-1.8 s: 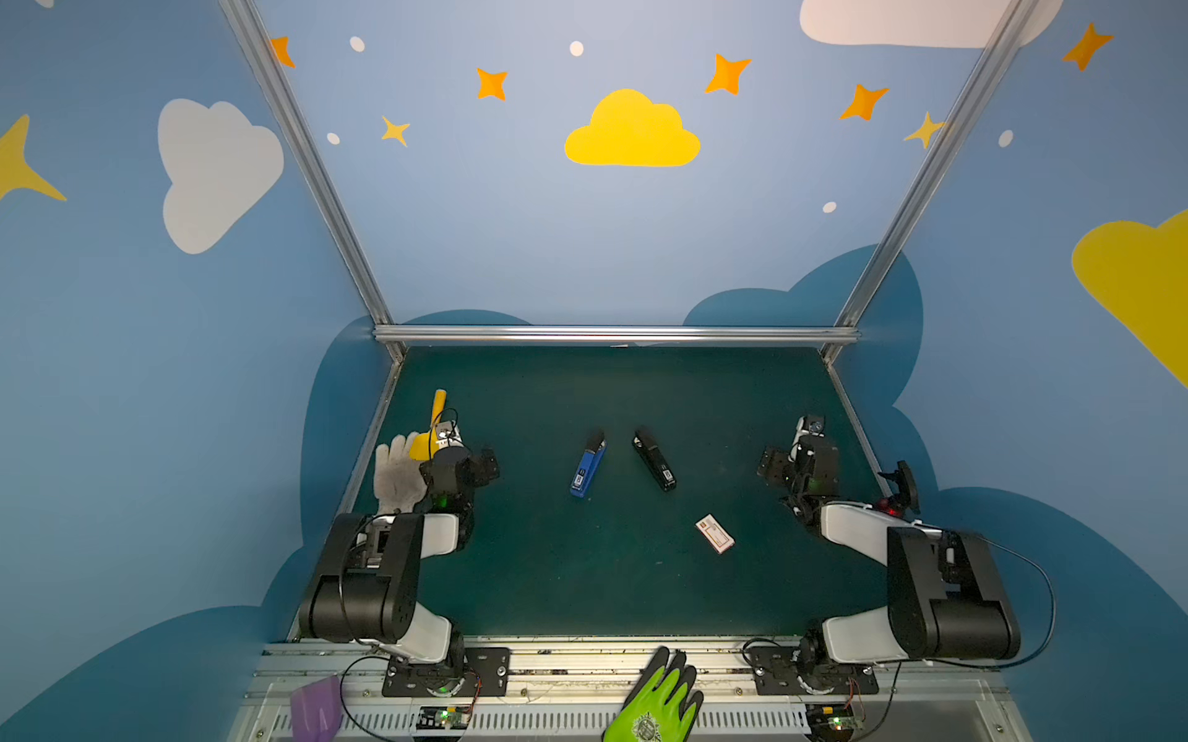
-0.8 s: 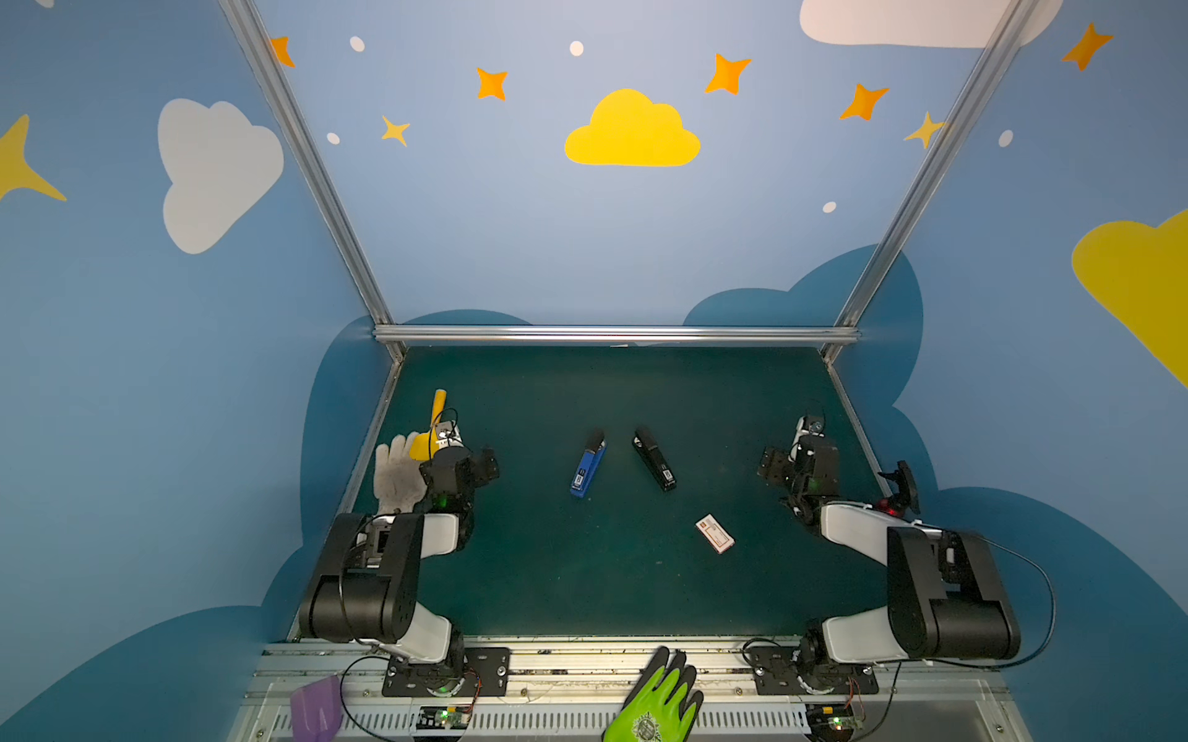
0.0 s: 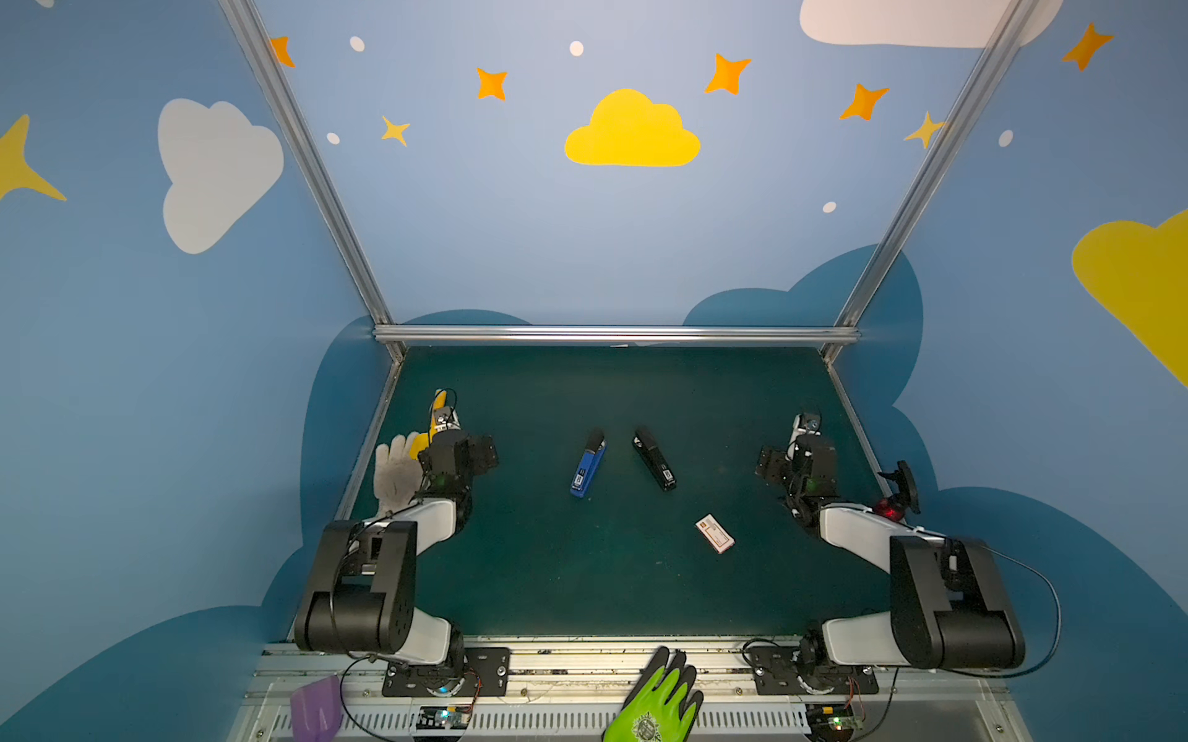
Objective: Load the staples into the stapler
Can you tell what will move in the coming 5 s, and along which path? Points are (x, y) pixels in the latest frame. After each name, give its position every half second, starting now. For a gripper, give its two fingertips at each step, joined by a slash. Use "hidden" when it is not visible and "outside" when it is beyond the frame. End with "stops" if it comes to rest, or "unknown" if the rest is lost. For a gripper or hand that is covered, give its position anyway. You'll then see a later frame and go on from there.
black stapler: (655, 458) (655, 458) (655, 458) (655, 458) (651, 462) (648, 462) (657, 483) (659, 495) (652, 499) (645, 497) (637, 489)
left gripper: (498, 462)/(488, 440) (512, 441)/(503, 421) (561, 479)/(553, 459) (598, 510)/(590, 490) (614, 512)/(607, 493) (620, 510)/(613, 493) (623, 498)/(616, 483) (631, 488)/(621, 474) (631, 483)/(625, 470) (619, 479)/(614, 467) (599, 471)/(594, 460)
right gripper: (755, 473)/(765, 451) (757, 451)/(766, 430) (704, 442)/(715, 422) (651, 437)/(666, 428) (633, 440)/(650, 436) (635, 443)/(650, 441) (642, 461)/(655, 459) (654, 471)/(664, 465) (652, 476)/(661, 469) (655, 479)/(662, 470) (667, 486)/(672, 476)

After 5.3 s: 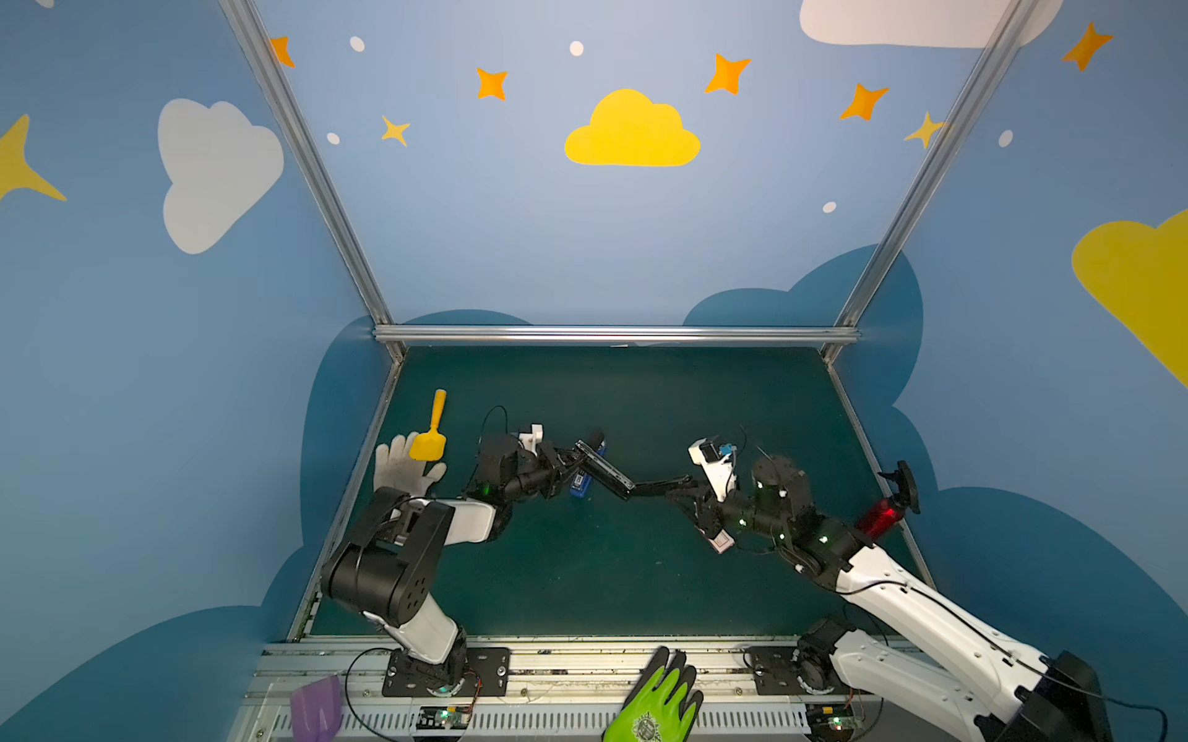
black stapler: (633, 480) (626, 479) (611, 473) (624, 482) (638, 492) (651, 485) (664, 476) (678, 466) (681, 473) (674, 468) (646, 447)
left gripper: (581, 462)/(575, 451) (570, 458)/(564, 447) (557, 454)/(551, 443) (572, 459)/(567, 447) (587, 463)/(582, 450) (584, 469)/(578, 456) (576, 476)/(570, 461) (568, 482)/(562, 467) stops
right gripper: (683, 493)/(685, 482) (683, 505)/(685, 493) (681, 519)/(683, 501) (660, 501)/(665, 485) (639, 482)/(646, 469) (645, 466)/(655, 457) (659, 451)/(671, 447) (672, 436)/(687, 436) (676, 462)/(691, 464) (665, 472)/(679, 473) (648, 434)/(647, 422)

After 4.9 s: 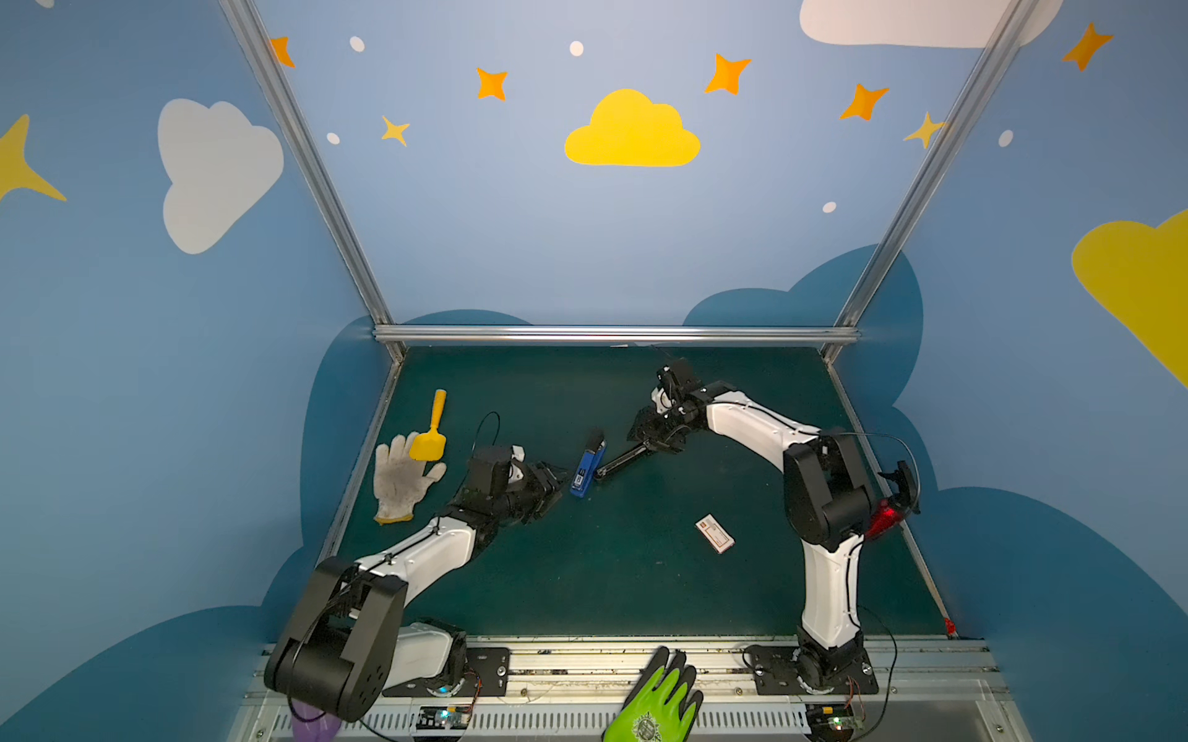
black stapler: (646, 447) (646, 447) (652, 455) (657, 463) (661, 467) (664, 464) (669, 457) (672, 449) stops
left gripper: (562, 484)/(557, 469) (562, 486)/(557, 471) (567, 487)/(561, 473) (571, 487)/(565, 474) (567, 486)/(561, 473) (564, 488)/(558, 474) (563, 488)/(558, 475) (565, 490)/(559, 476) (566, 492)/(561, 477) (582, 470)/(571, 461) (598, 448)/(581, 445)
right gripper: (646, 447)/(642, 436) (655, 382)/(665, 367) (652, 415)/(657, 401) (650, 448)/(649, 434) (647, 470)/(642, 456) (653, 468)/(650, 457) (659, 458)/(661, 449) (662, 443)/(671, 439) (666, 429)/(681, 429) (659, 460)/(669, 454) (651, 491)/(658, 479)

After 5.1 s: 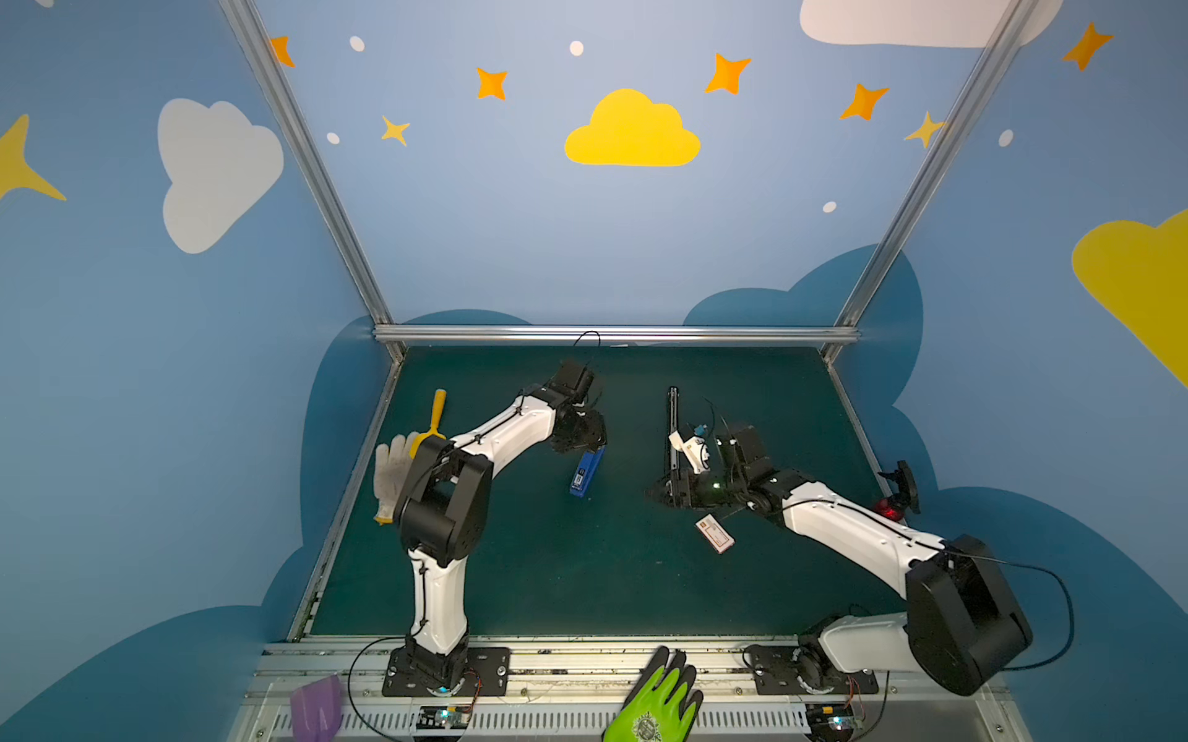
left gripper: (601, 443)/(583, 441) (603, 443)/(585, 443) (596, 451)/(583, 451) (600, 452)/(587, 452) (606, 459)/(593, 457) (598, 461)/(587, 459) (578, 473)/(568, 470) (556, 496)/(548, 489) (579, 483)/(567, 471) (607, 441)/(594, 434) (607, 439)/(594, 435)
right gripper: (650, 497)/(655, 484) (646, 493)/(651, 482) (640, 490)/(648, 479) (624, 456)/(631, 445) (607, 449)/(613, 439) (601, 450)/(605, 440) (615, 428)/(619, 418) (638, 405)/(642, 396) (633, 408)/(637, 399) (616, 421)/(620, 411) (615, 421)/(618, 410)

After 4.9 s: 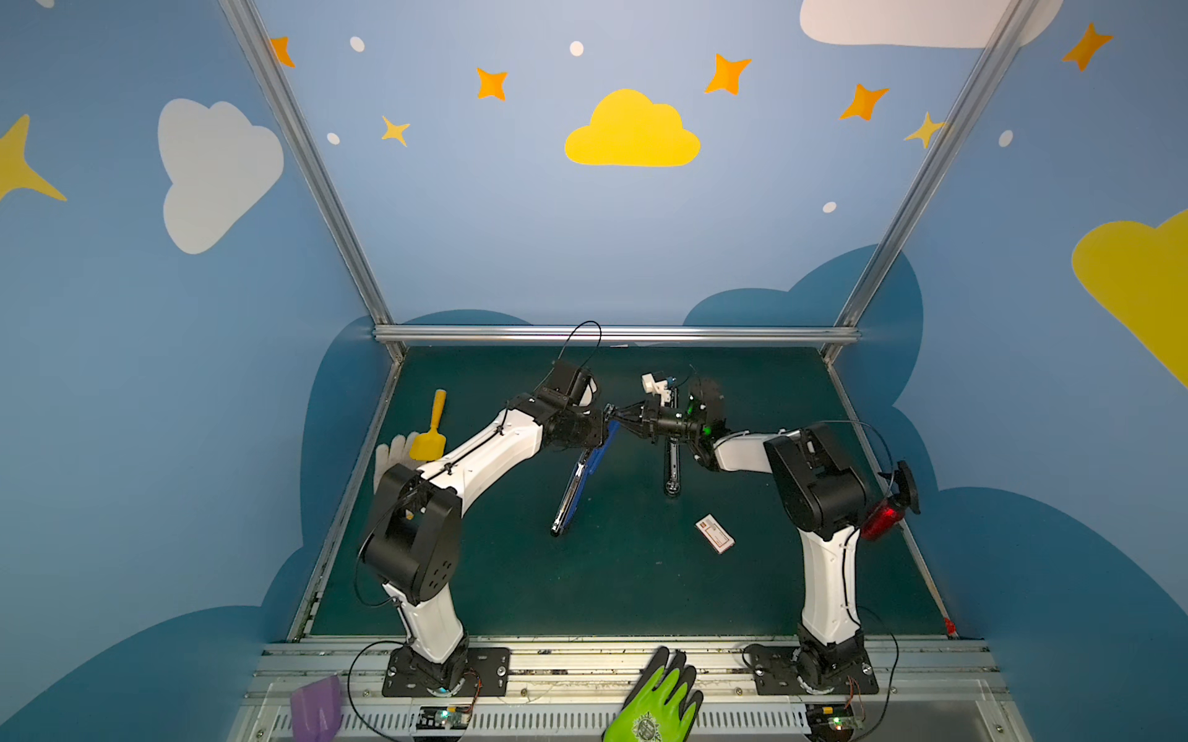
blue stapler: (585, 471) (594, 477) (587, 477) (583, 477) (583, 477) (574, 475) (566, 463) (570, 446) (588, 441) stops
left gripper: (607, 438)/(594, 434) (607, 441)/(596, 438) (606, 448)/(594, 445) (605, 463)/(590, 458) (607, 508)/(587, 500) (579, 506)/(561, 497) (556, 473)/(548, 463) (565, 445)/(558, 437) (592, 439)/(581, 437) stops
right gripper: (614, 419)/(618, 410) (616, 429)/(618, 412) (648, 446)/(651, 430) (668, 456)/(671, 441) (668, 458)/(672, 443) (668, 458)/(672, 443) (671, 459)/(674, 446) (679, 463)/(683, 450) (686, 469)/(692, 455) (689, 472)/(694, 457) (691, 477)/(698, 462)

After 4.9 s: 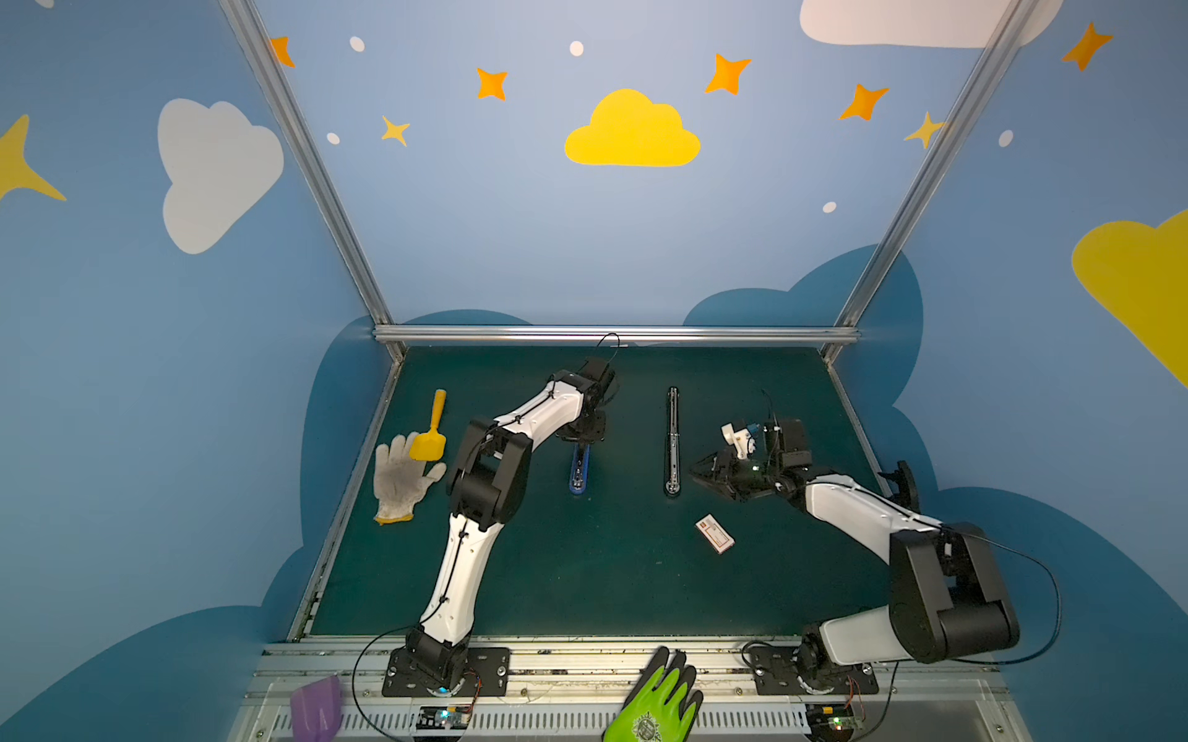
small white staple box: (715, 534) (715, 534) (715, 534) hidden hidden hidden (618, 545) stops
left gripper: (592, 440)/(579, 440) (594, 443)/(574, 443) (583, 466)/(562, 464) (579, 478)/(560, 475) (576, 489)/(559, 485) (572, 498)/(559, 491) (574, 508)/(565, 499) (592, 528)/(593, 519) (605, 541)/(613, 532) stops
right gripper: (691, 475)/(696, 460) (694, 488)/(707, 467) (696, 523)/(724, 531) (666, 534)/(691, 535) (639, 538)/(663, 536) (619, 533)/(642, 531) (610, 530)/(630, 527) (634, 536)/(646, 528) (646, 543)/(653, 532) (640, 550)/(647, 539) (637, 555)/(644, 544)

